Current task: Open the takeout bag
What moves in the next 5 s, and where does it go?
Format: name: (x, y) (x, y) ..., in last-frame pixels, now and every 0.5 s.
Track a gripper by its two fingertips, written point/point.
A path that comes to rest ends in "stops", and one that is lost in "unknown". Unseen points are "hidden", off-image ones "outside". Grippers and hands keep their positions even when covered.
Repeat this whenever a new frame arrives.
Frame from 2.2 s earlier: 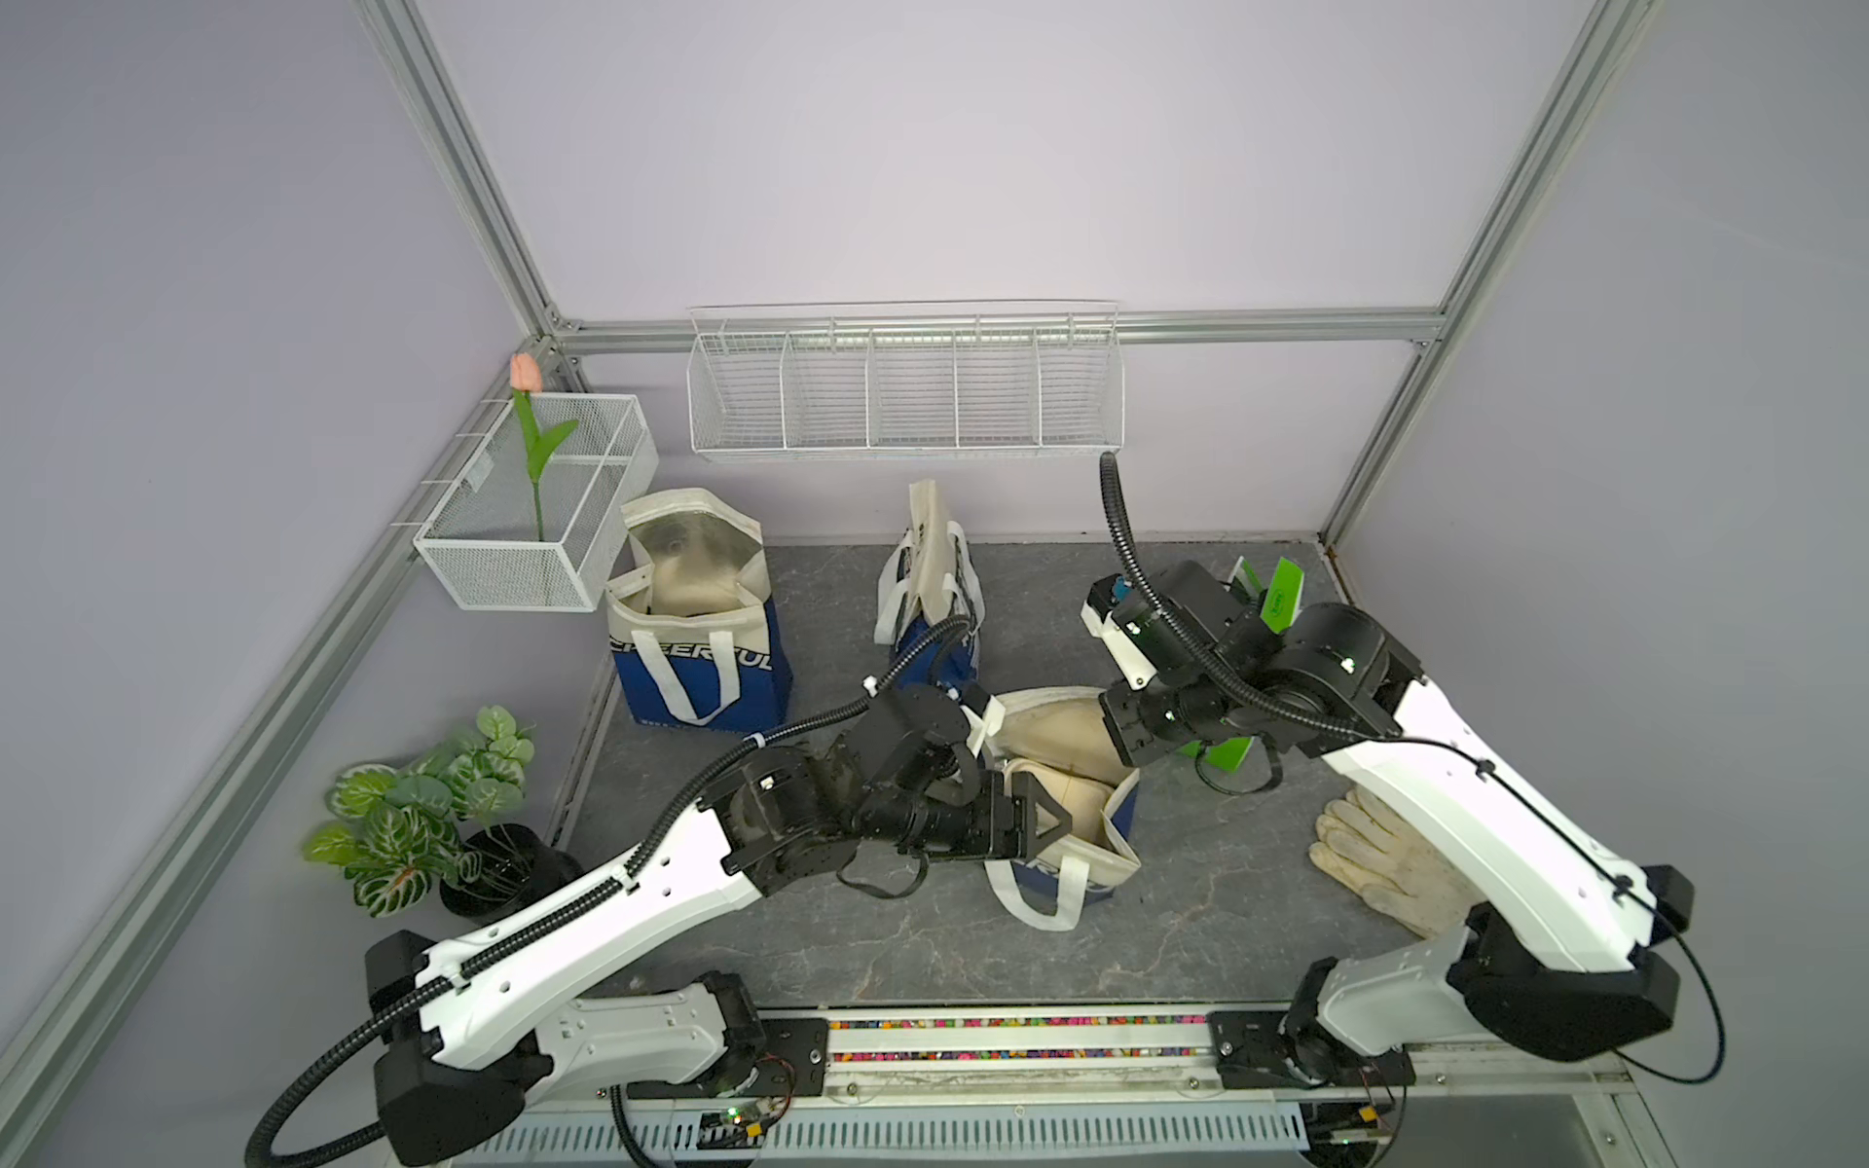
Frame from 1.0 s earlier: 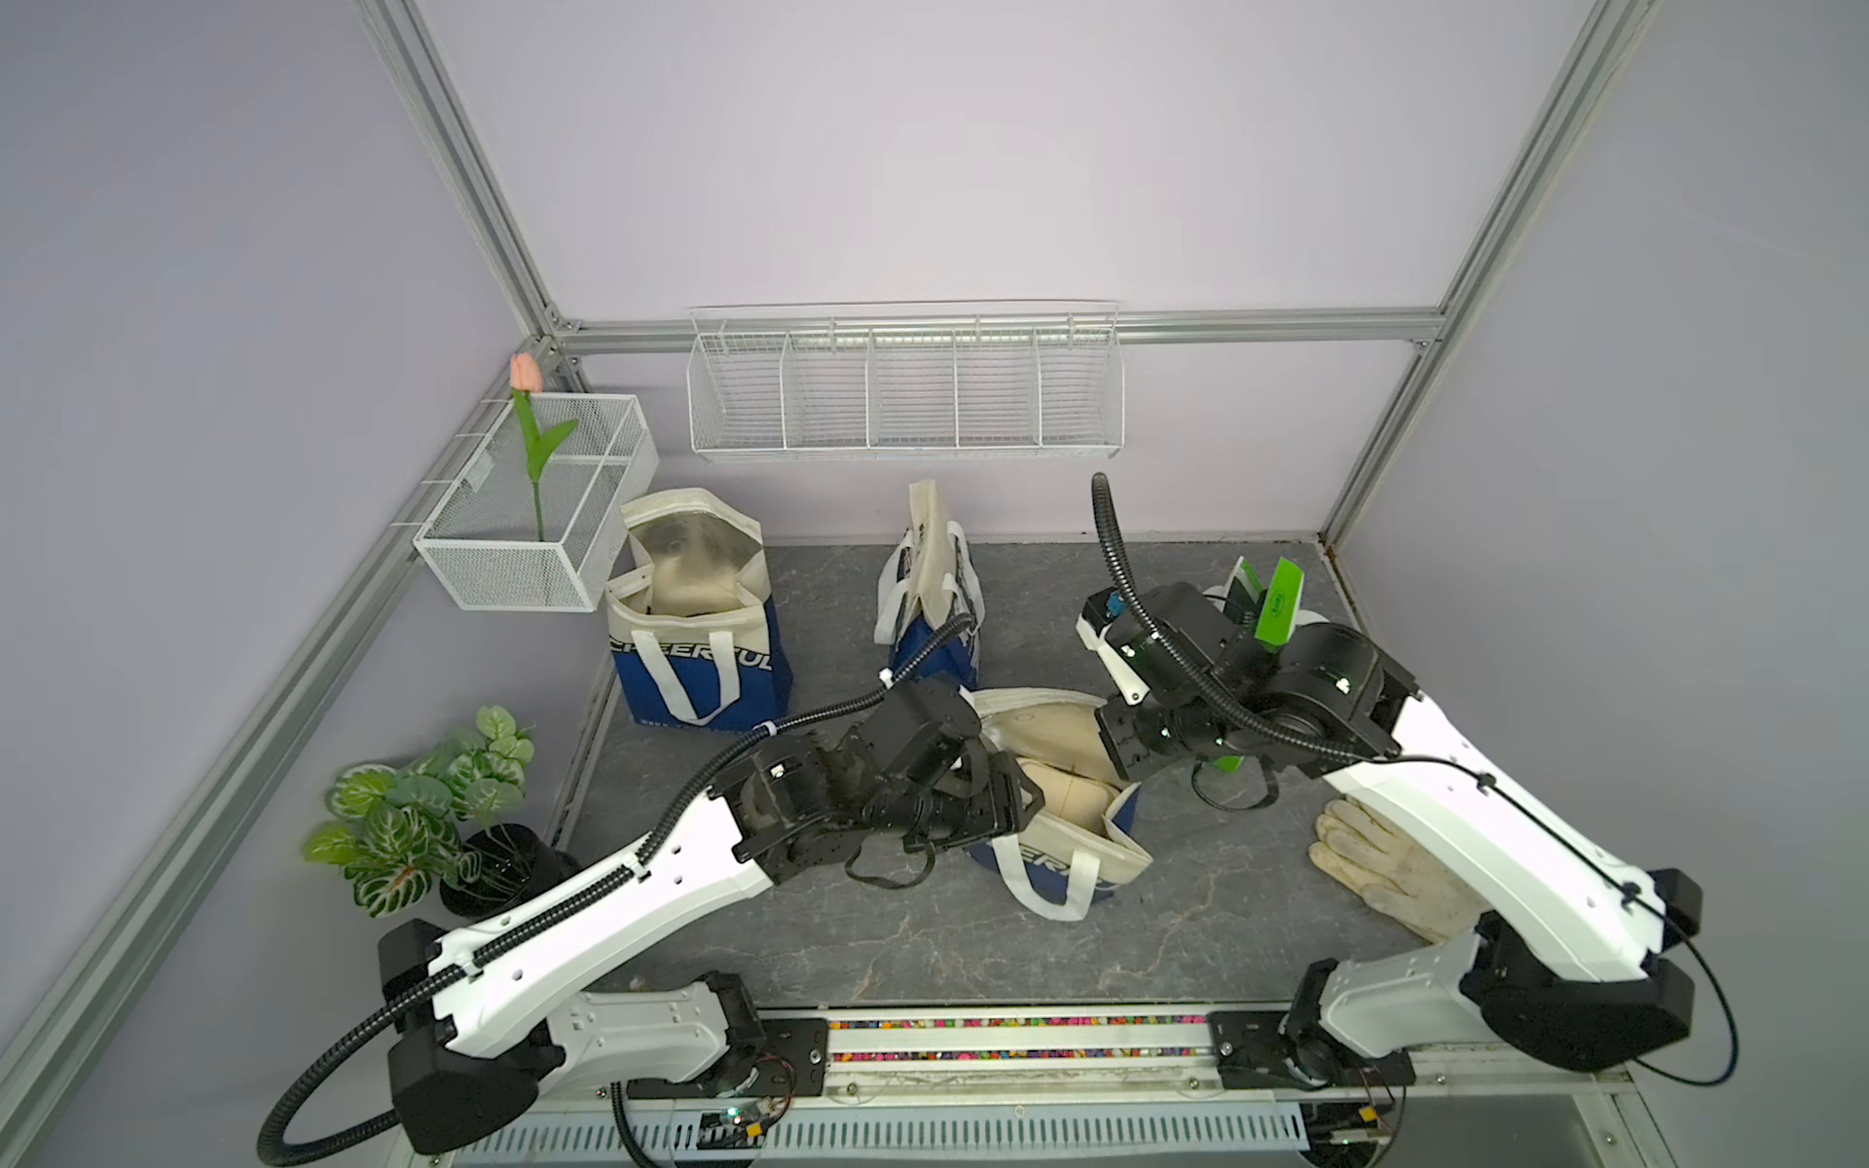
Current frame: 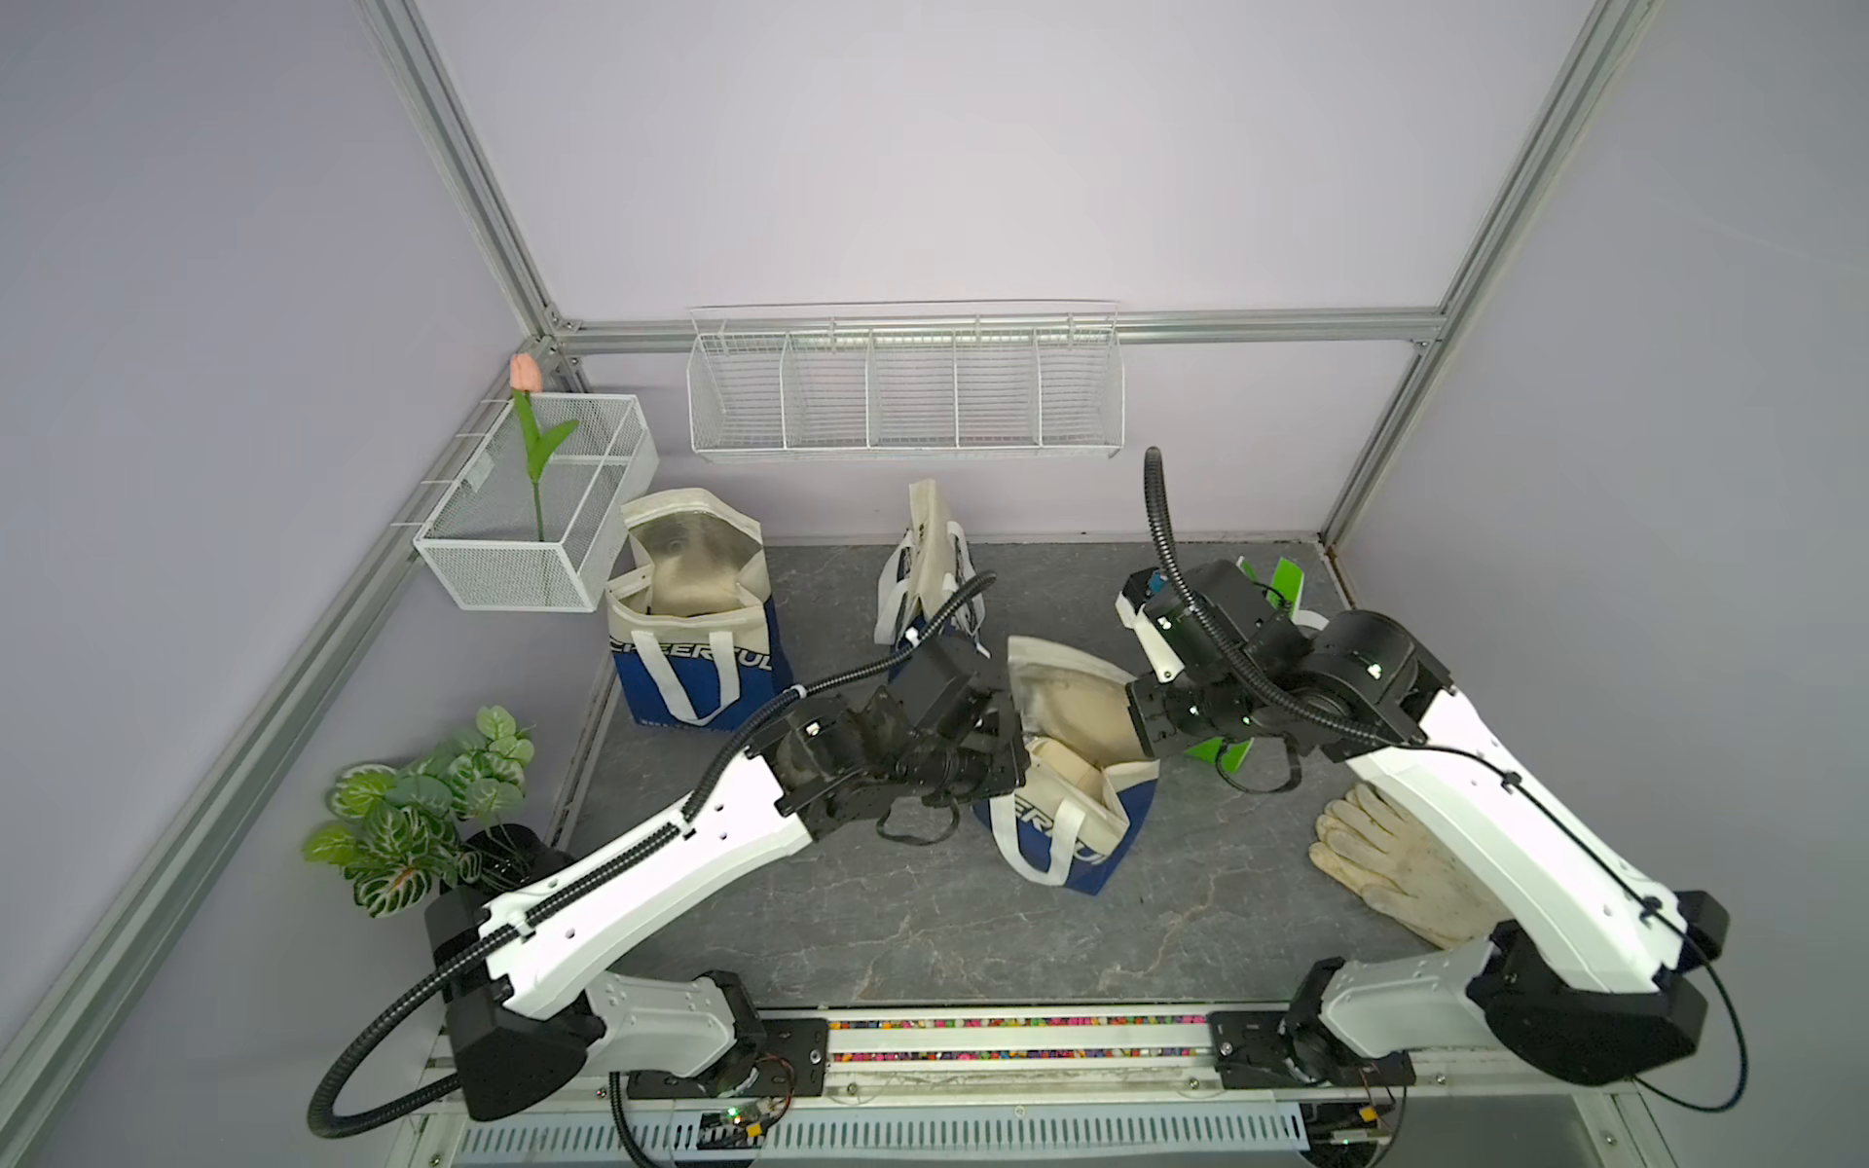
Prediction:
blue and cream takeout bag: (1075, 768) (1095, 672) (1103, 636) (1116, 634) stops
blue and cream takeout bag: (932, 604) (932, 604) (932, 604) (932, 604) (932, 604) (932, 604) (932, 604) (930, 609) (927, 651) (947, 732) (985, 764)
left gripper: (1031, 756)/(1028, 768) (1078, 616)/(1075, 628) (1088, 575)/(1085, 587) (1082, 565)/(1079, 581) (1023, 574)/(1020, 601) (902, 632)/(899, 661) (859, 692)/(854, 716) (866, 717)/(858, 743) (867, 716)/(859, 741) (868, 704)/(863, 730) (903, 692)/(899, 718)
right gripper: (1136, 715)/(1142, 730) (1168, 628)/(1171, 639) (1160, 592)/(1163, 603) (1162, 582)/(1166, 596) (1156, 574)/(1163, 596) (1093, 575)/(1104, 605) (957, 588)/(973, 618) (897, 586)/(914, 607) (915, 636)/(926, 647) (961, 716)/(970, 729) (1019, 748)/(1029, 764)

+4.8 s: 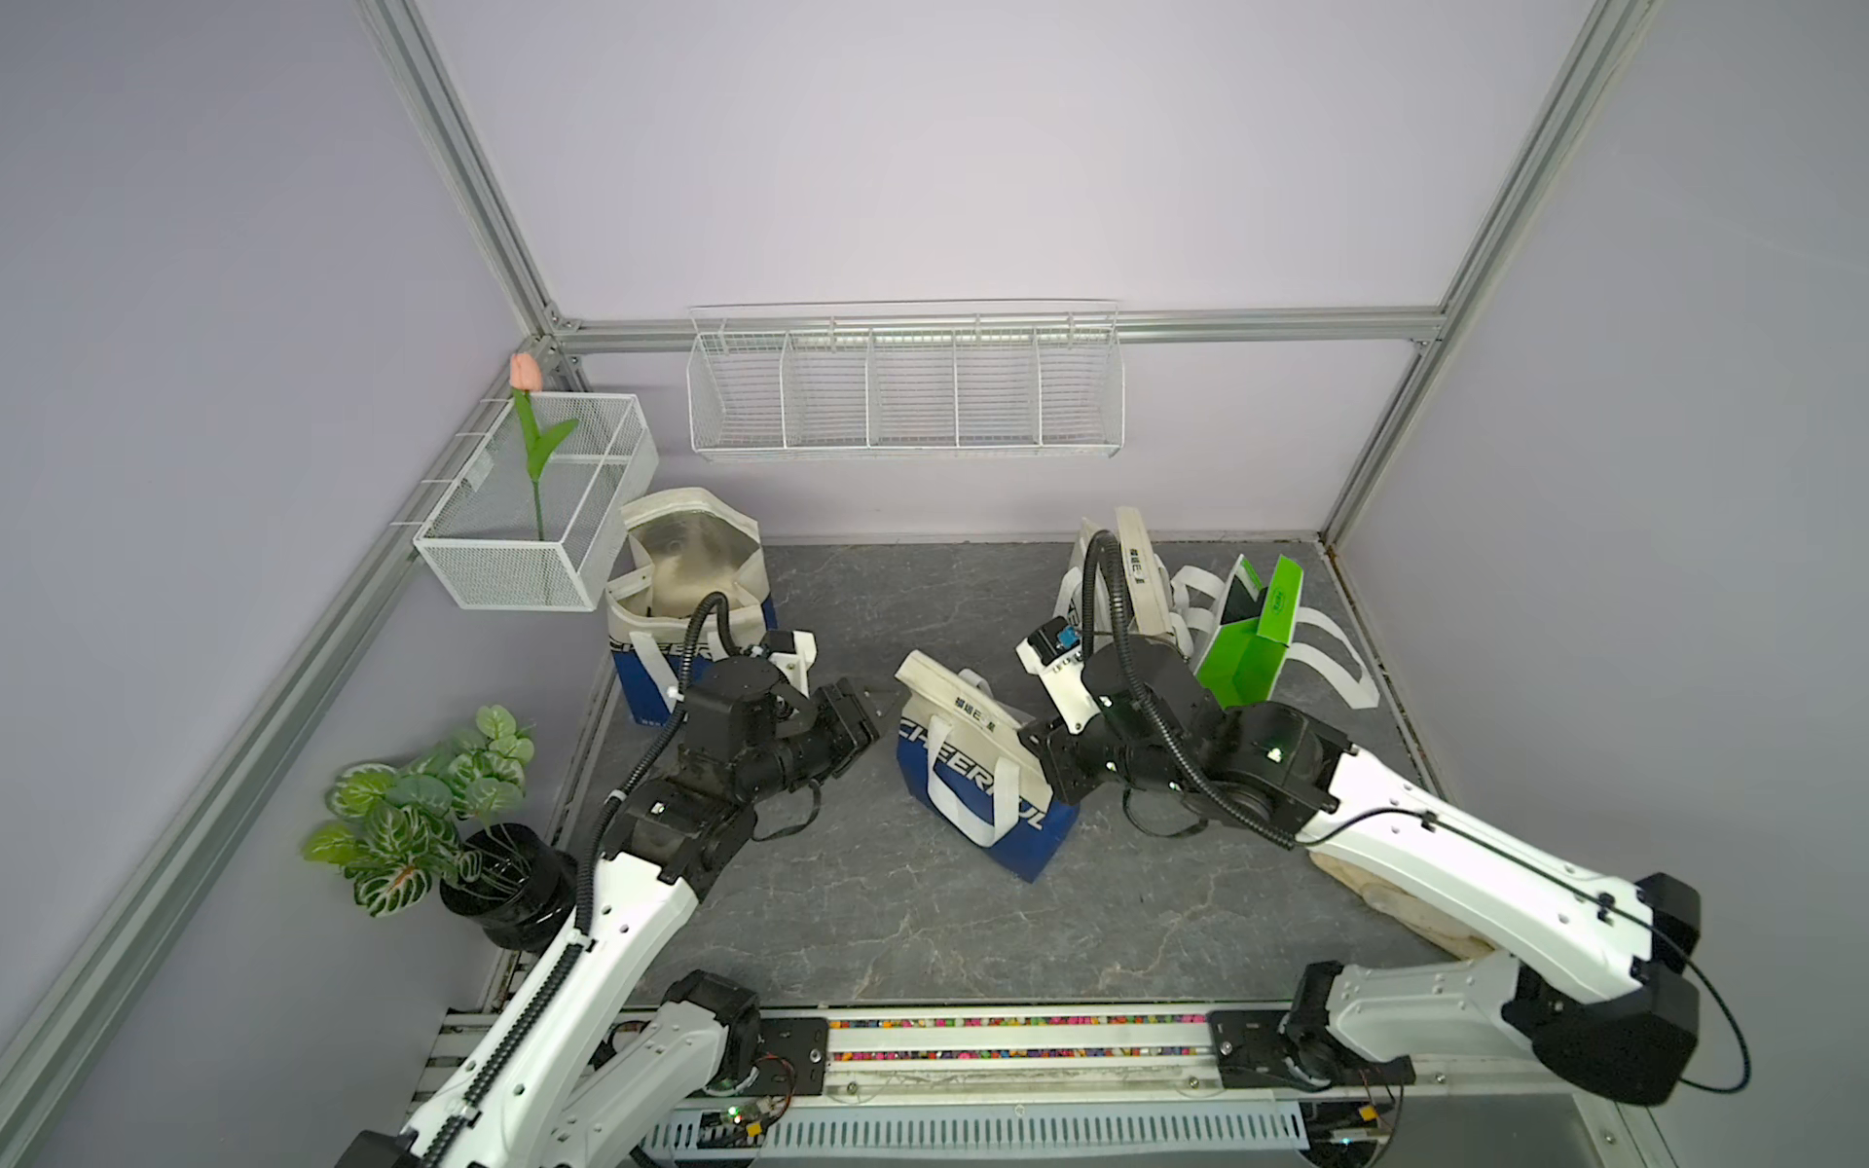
left gripper: (882, 698)/(879, 724) (946, 680)/(937, 707) (953, 666)/(937, 699) (965, 659)/(953, 680) (963, 662)/(954, 677) (956, 671)/(947, 684) (961, 679)/(953, 691) (972, 686)/(964, 698) (977, 691)/(968, 703) (959, 690)/(951, 701) (952, 692)/(946, 703)
right gripper: (1025, 742)/(1034, 756) (1008, 759)/(1019, 780) (1003, 723)/(1017, 746) (1015, 715)/(1026, 733) (1015, 717)/(1024, 732) (1009, 720)/(1017, 735) (1006, 726)/(1015, 742) (1004, 735)/(1014, 751) (1013, 746)/(1024, 766) (1055, 770)/(1064, 795) (1044, 788)/(1056, 811)

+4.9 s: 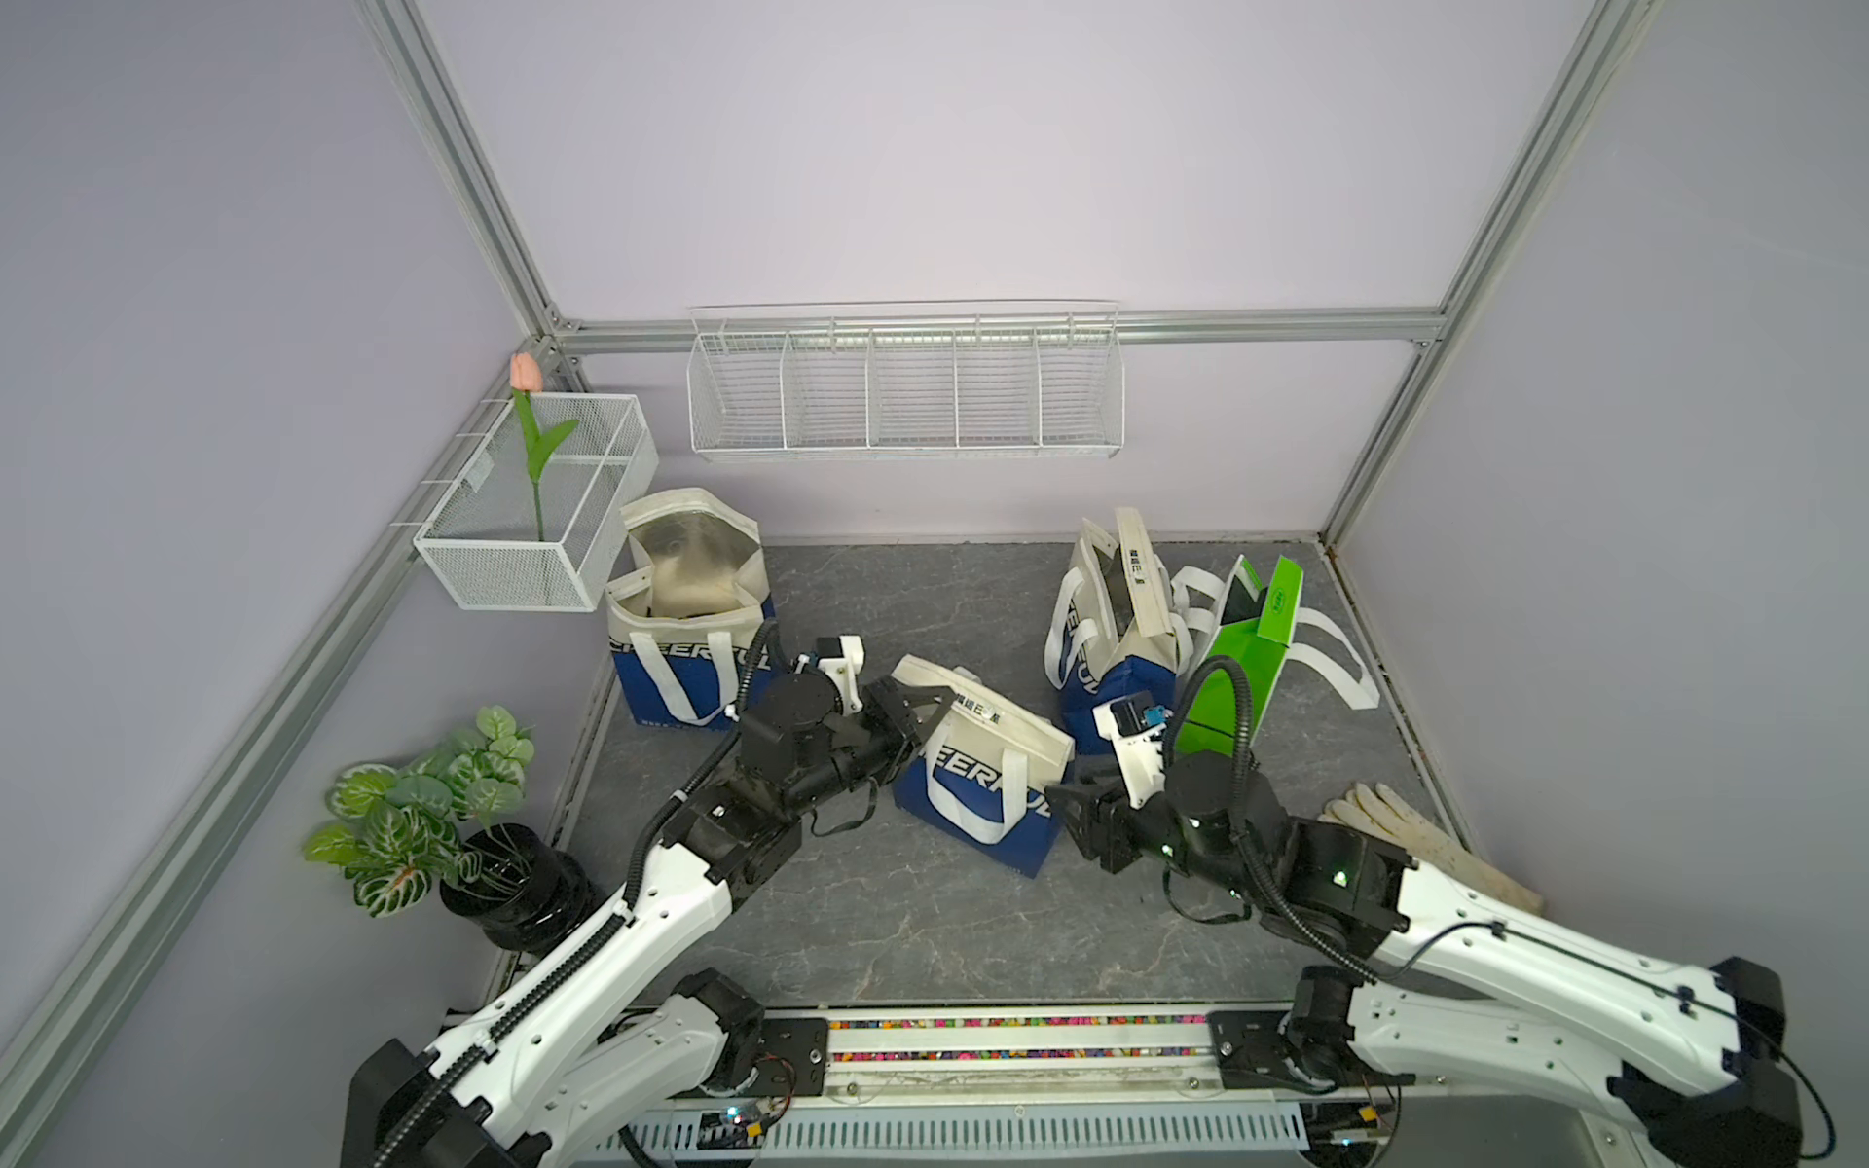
left gripper: (952, 692)/(946, 704) (954, 690)/(948, 702) (961, 687)/(954, 698) (967, 687)/(958, 698) (960, 693)/(951, 705) (957, 692)/(949, 704) (964, 683)/(955, 698) (988, 680)/(979, 695) (1012, 675)/(1003, 689) (1022, 666)/(1013, 680) (992, 679)/(983, 694)
right gripper: (1046, 788)/(1057, 812) (1038, 788)/(1050, 810) (1031, 790)/(1043, 809) (1035, 783)/(1044, 799) (1043, 769)/(1049, 783) (1032, 770)/(1039, 785) (1013, 783)/(1022, 797) (1013, 784)/(1022, 799) (1016, 785)/(1025, 800) stops

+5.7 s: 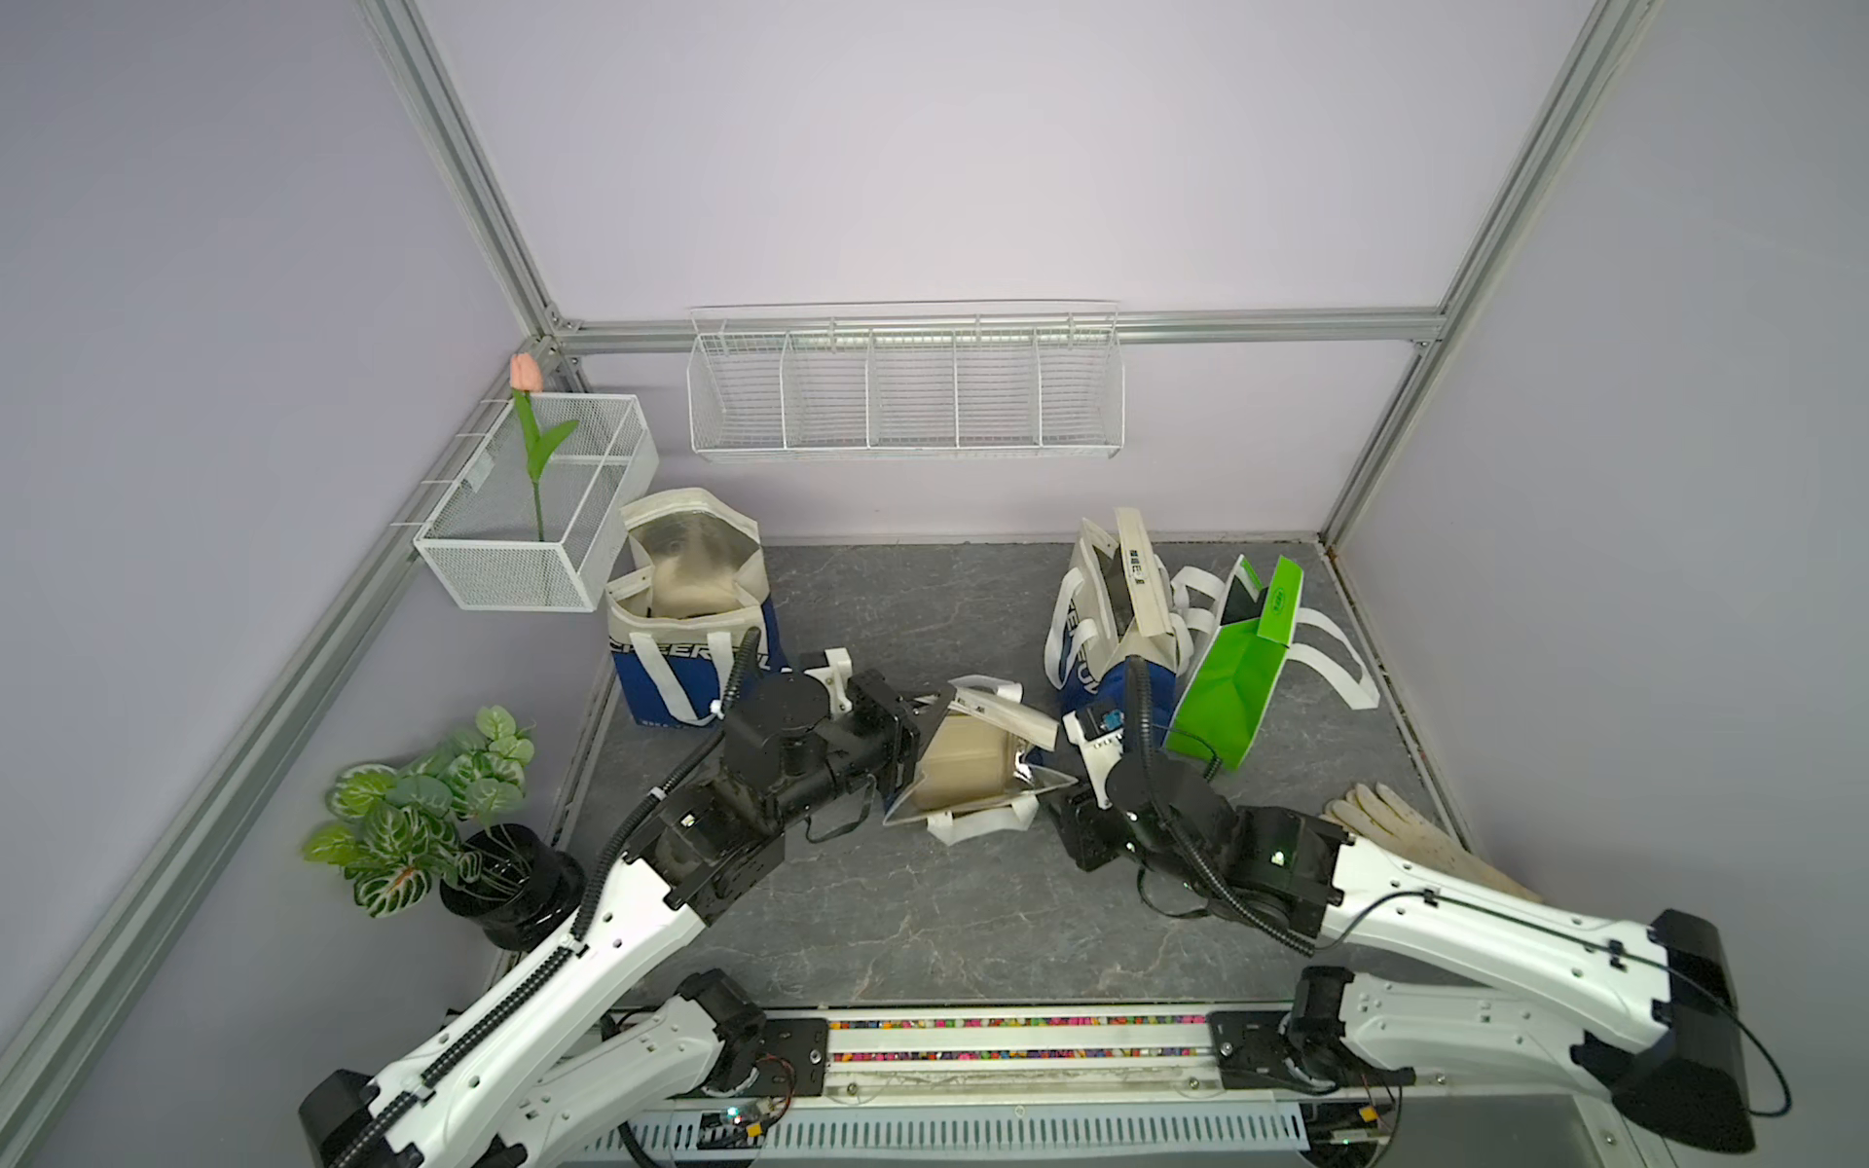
blue and cream takeout bag: (978, 759) (977, 766) (976, 774) (978, 774) (983, 770) (987, 765) (981, 770) (982, 784) (984, 781) (966, 739) (950, 668)
left gripper: (949, 698)/(940, 712) (945, 706)/(938, 721) (942, 715)/(935, 730) (953, 726)/(945, 744) (974, 738)/(963, 762) (996, 750)/(981, 780) (997, 815)/(983, 836) (968, 799)/(962, 825) (963, 791)/(957, 805) (924, 714)/(921, 728) (929, 634)/(927, 646)
right gripper: (1034, 783)/(1043, 797) (1003, 770)/(1013, 786) (973, 758)/(984, 775) (982, 748)/(993, 765) (1018, 739)/(1028, 755) (1054, 730)/(1063, 745) (1047, 736)/(1056, 750) (1044, 755)/(1052, 770) (1054, 754)/(1062, 769) (1068, 709)/(1074, 723) (1021, 649)/(1027, 661)

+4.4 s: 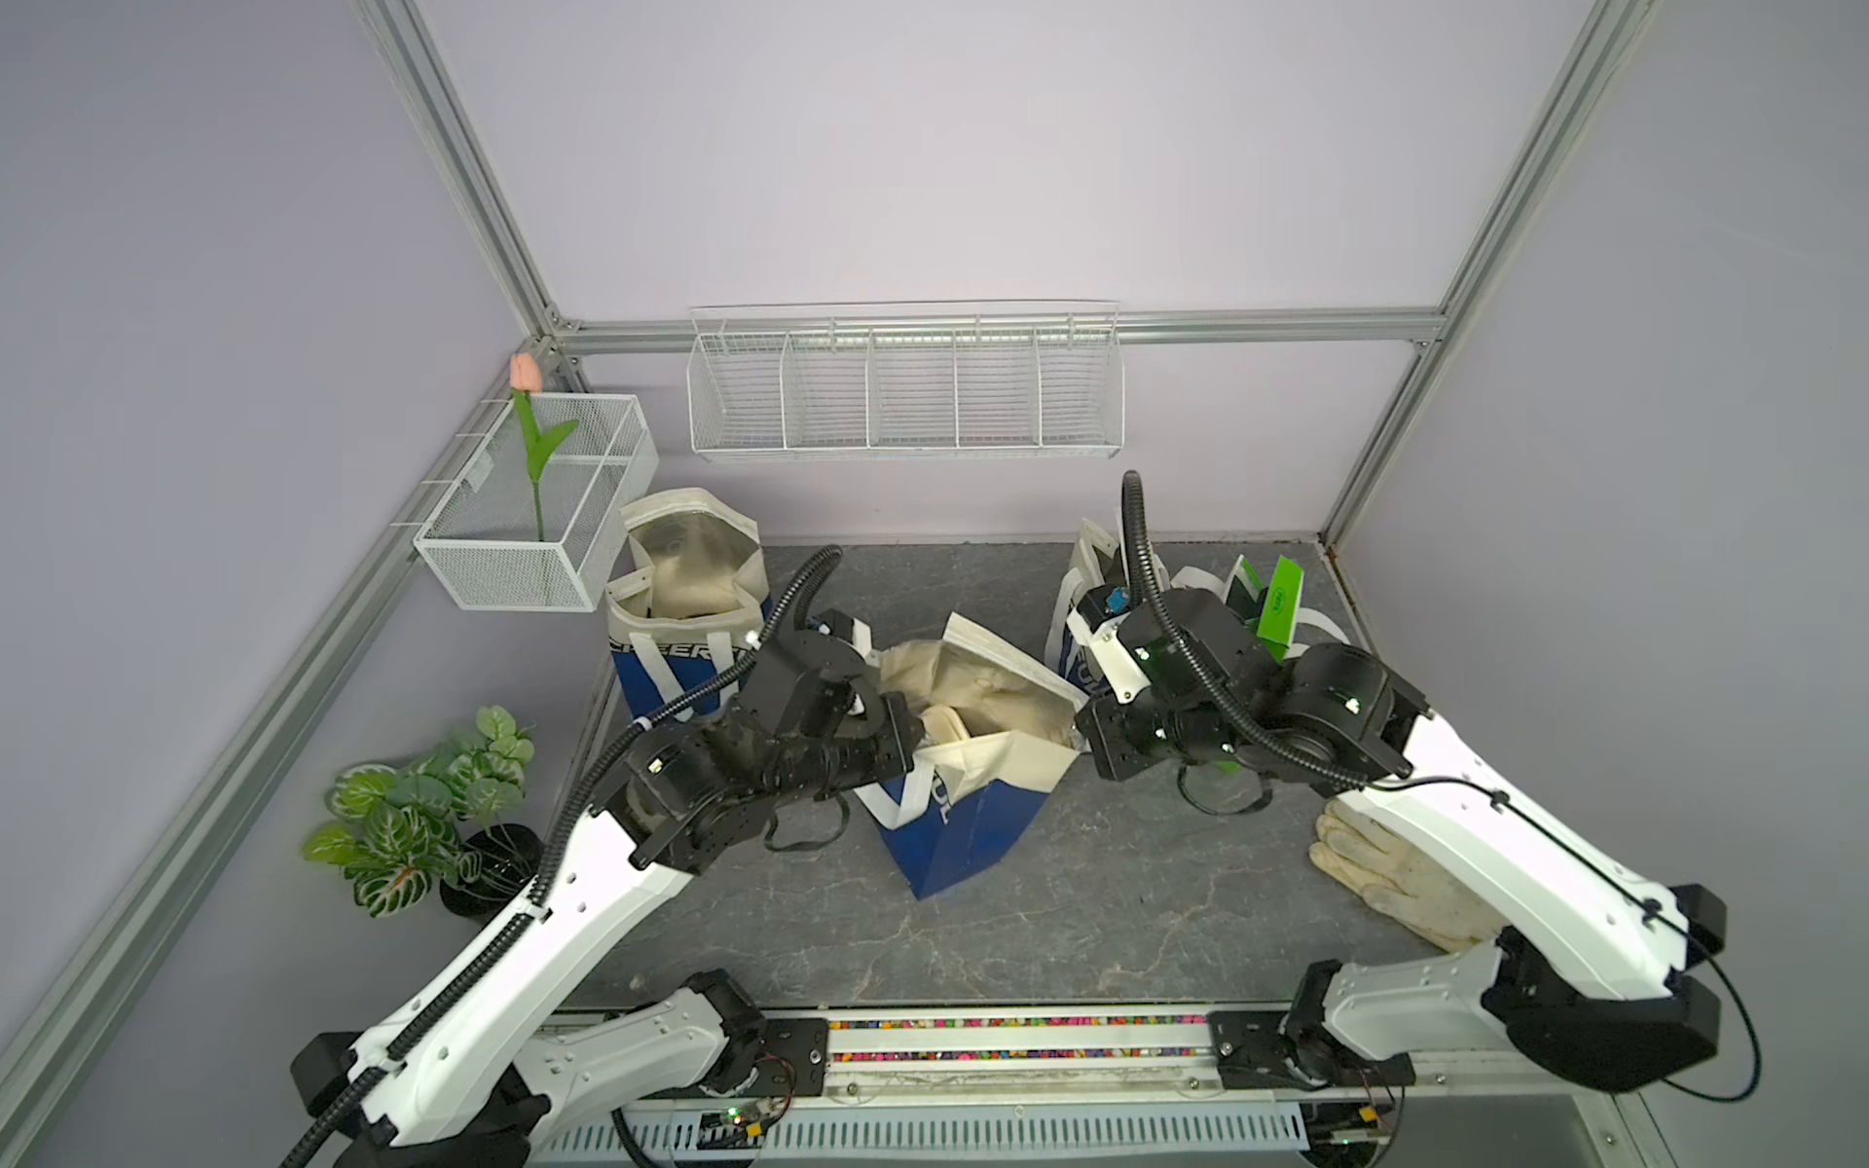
blue and cream takeout bag: (970, 753) (953, 682) (934, 630) (929, 631) (938, 638) (943, 637) (946, 639) (970, 632) (947, 637) (938, 637) (929, 637)
left gripper: (923, 730)/(920, 745) (928, 650)/(925, 662) (932, 603)/(929, 615) (930, 606)/(927, 618) (926, 610)/(924, 621) (926, 615)/(923, 627) (928, 607)/(925, 618) (932, 600)/(929, 614) (918, 608)/(912, 624) (894, 624)/(888, 649) (870, 639)/(864, 675)
right gripper: (1078, 721)/(1083, 736) (1030, 661)/(1036, 674) (1006, 621)/(1011, 639) (984, 598)/(995, 621) (970, 596)/(986, 619) (990, 605)/(1003, 621) (1003, 603)/(1012, 620) (1027, 618)/(1033, 630) (1002, 613)/(1009, 629) (1016, 613)/(1032, 636) (1031, 613)/(1054, 642)

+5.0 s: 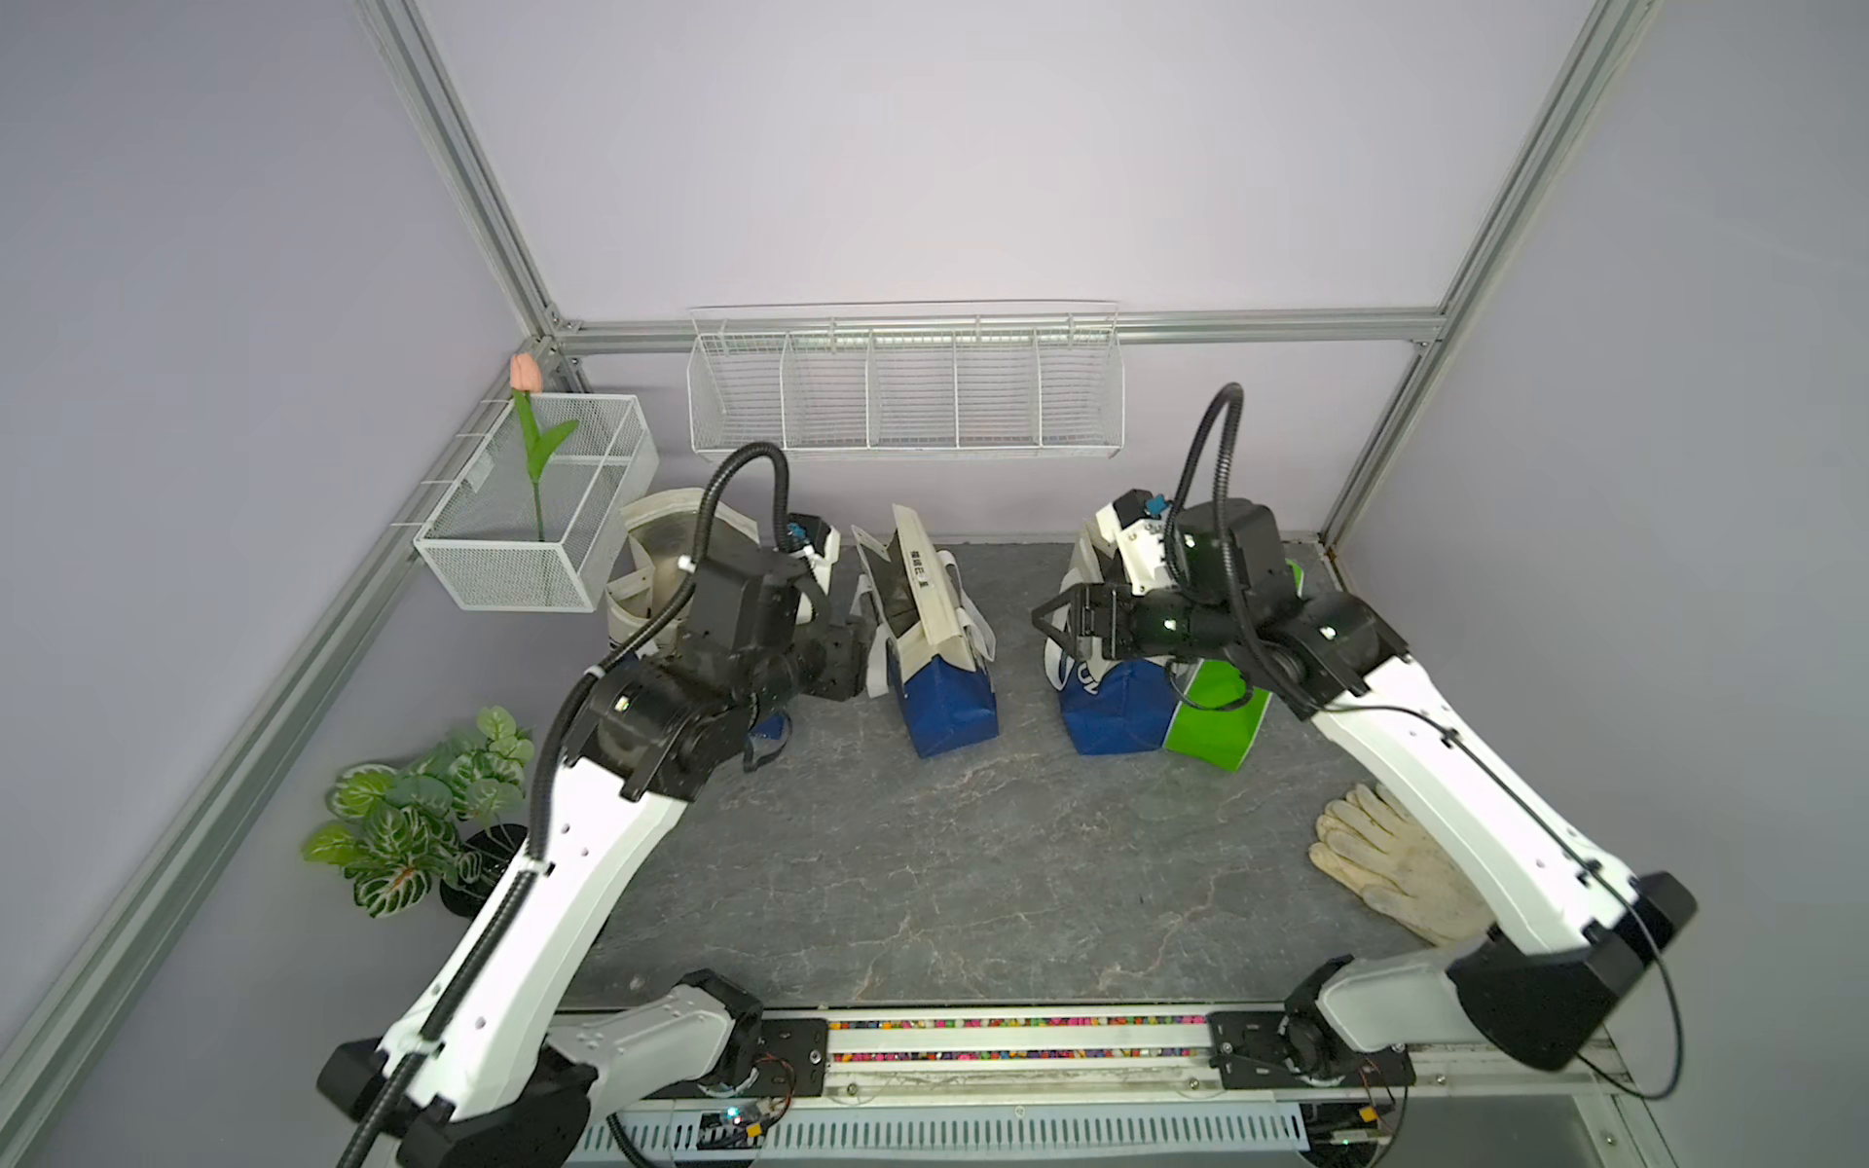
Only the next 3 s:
left gripper: (870, 639)/(864, 675) (803, 748)/(806, 777) (645, 739)/(625, 759) (672, 736)/(648, 753) (699, 717)/(679, 731) stops
right gripper: (1031, 613)/(1054, 642) (1232, 791)/(1235, 844) (1232, 759)/(1226, 797) (1250, 748)/(1241, 783) (1236, 731)/(1227, 761) (1233, 714)/(1224, 743) (1232, 712)/(1224, 742)

